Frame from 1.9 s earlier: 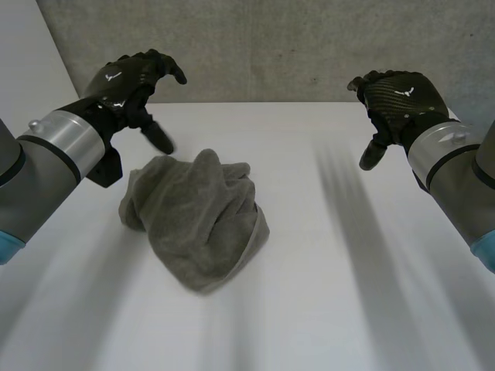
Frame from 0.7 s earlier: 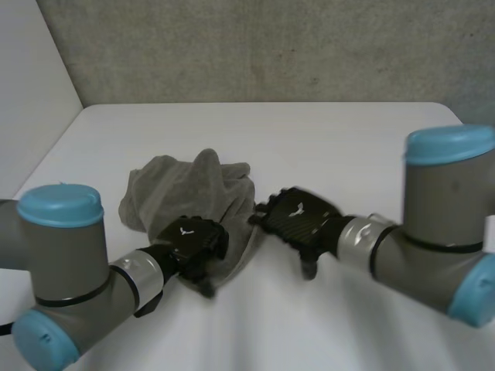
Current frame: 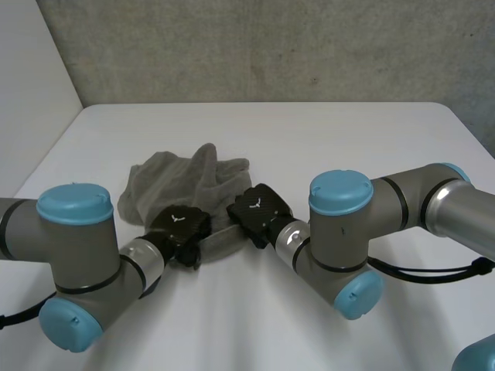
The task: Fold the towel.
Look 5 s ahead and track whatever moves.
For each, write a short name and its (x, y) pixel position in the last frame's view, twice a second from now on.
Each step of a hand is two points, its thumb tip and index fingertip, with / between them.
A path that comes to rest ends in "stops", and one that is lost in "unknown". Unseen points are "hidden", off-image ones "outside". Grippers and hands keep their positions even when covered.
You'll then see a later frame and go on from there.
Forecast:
gray towel: (189, 202) (249, 89) (267, 271) (265, 258) (263, 246) (252, 185) (245, 133) (256, 197) (259, 215) (259, 215) (266, 210)
left robot hand: (193, 264)/(203, 241) outside (172, 243)/(184, 226) (160, 222)/(172, 204) (149, 202)/(159, 181) (152, 129)/(160, 113) (156, 142)/(162, 126) (157, 206)/(165, 189) (152, 221)/(161, 203) (151, 222)/(159, 204) (147, 220)/(155, 202)
right robot hand: (258, 245)/(234, 222) outside (311, 254)/(282, 226) (336, 228)/(308, 204) (360, 202)/(335, 181) (353, 133)/(335, 113) (346, 139)/(327, 115) (349, 237)/(321, 206) (362, 255)/(330, 224) (357, 244)/(332, 219) (364, 217)/(347, 194)

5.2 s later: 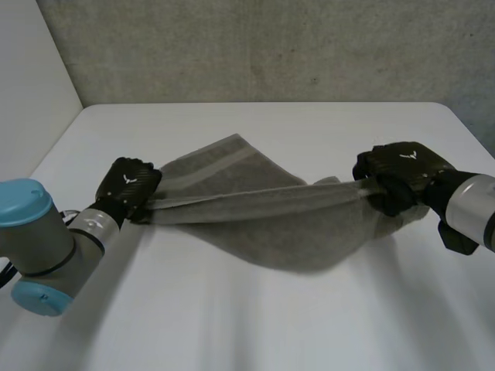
gray towel: (271, 207) (309, 190) (340, 178) (325, 193) (323, 197) (322, 198) (321, 201) stops
left robot hand: (144, 219)/(152, 199) (129, 186)/(137, 168) (158, 166)/(164, 138) (203, 237)/(217, 208) (209, 243)/(227, 212) (213, 243)/(231, 215) (217, 239)/(232, 215) (218, 232)/(230, 214) (216, 230)/(228, 214) (214, 230)/(226, 213) (212, 230)/(224, 213)
right robot hand: (374, 202)/(358, 178) (428, 151)/(411, 130) (422, 121)/(405, 100) (409, 172)/(392, 151) (405, 183)/(388, 162) (401, 188)/(386, 167) (398, 194)/(383, 173) (396, 198)/(381, 177) (394, 201)/(380, 180) (393, 204)/(379, 182) (391, 206)/(377, 184)

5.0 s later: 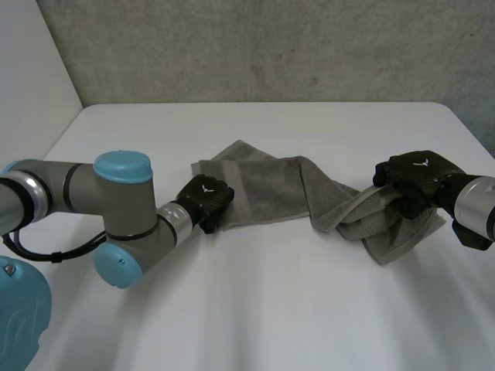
gray towel: (319, 202) (319, 203) (319, 203) (319, 203) (331, 194) (336, 180) (303, 177) (260, 172) (247, 186) (244, 191) (244, 191)
left robot hand: (212, 230)/(224, 213) (214, 222)/(227, 206) (211, 236)/(229, 210) (215, 220)/(231, 203) (211, 197)/(221, 185) (183, 142)/(190, 133) (146, 124)/(152, 115) (146, 169)/(152, 160) (129, 225)/(143, 208) (134, 251)/(154, 223) (165, 248)/(183, 217)
right robot hand: (391, 206)/(377, 184) (392, 209)/(377, 187) (391, 210)/(376, 189) (391, 213)/(375, 192) (404, 184)/(387, 163) (418, 139)/(401, 119) (401, 148)/(382, 129) (370, 193)/(347, 170) (369, 228)/(346, 205) (372, 230)/(351, 208) (372, 232)/(352, 210)

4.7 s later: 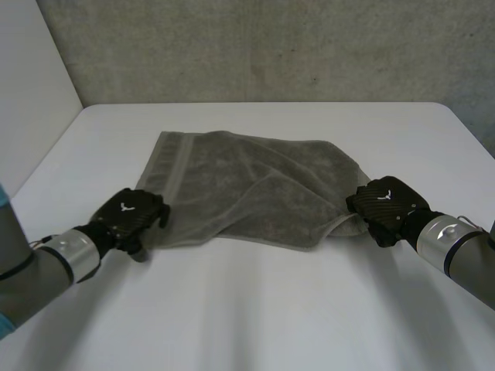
gray towel: (244, 191) (244, 191) (257, 184) (270, 178) (264, 137) (238, 74) (251, 135) (266, 168) (282, 160) (267, 193) (268, 193)
left robot hand: (143, 258)/(163, 226) (180, 242)/(196, 211) (158, 185)/(170, 161) (135, 128)/(144, 111) (122, 78)/(131, 63) (127, 64)/(139, 46) (144, 157)/(154, 140) (145, 198)/(153, 181) (119, 160)/(129, 141) (109, 173)/(119, 155) (141, 169)/(154, 142)
right robot hand: (371, 231)/(350, 209) (373, 233)/(353, 210) (387, 186)/(369, 162) (401, 139)/(385, 114) (403, 92)/(388, 66) (390, 71)/(374, 43) (386, 148)/(371, 124) (397, 184)/(382, 163) (429, 160)/(414, 139) (421, 183)/(403, 164) (398, 160)/(379, 131)

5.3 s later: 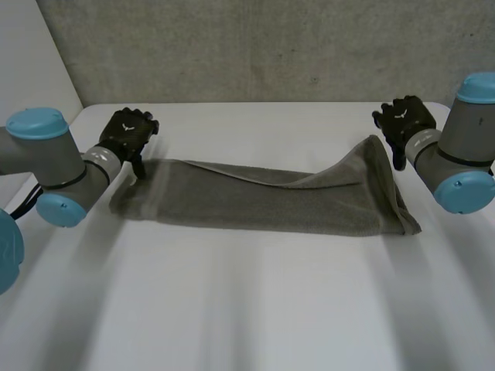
left robot hand: (141, 175)/(155, 133) (140, 189)/(155, 145) (141, 202)/(157, 158) (141, 202)/(157, 159) (142, 203)/(157, 160) (140, 201)/(155, 156) (138, 199)/(154, 152) (137, 196)/(152, 148) (186, 206)/(204, 156) (206, 206)/(216, 161) (193, 208)/(202, 166)
right robot hand: (399, 168)/(377, 124) (377, 174)/(357, 122) (370, 199)/(346, 147) (383, 221)/(358, 166) (397, 242)/(370, 185) (337, 226)/(311, 179) (278, 210)/(253, 172) (219, 194)/(195, 165) (329, 245)/(299, 188) (331, 255)/(306, 207) (332, 256)/(315, 211)

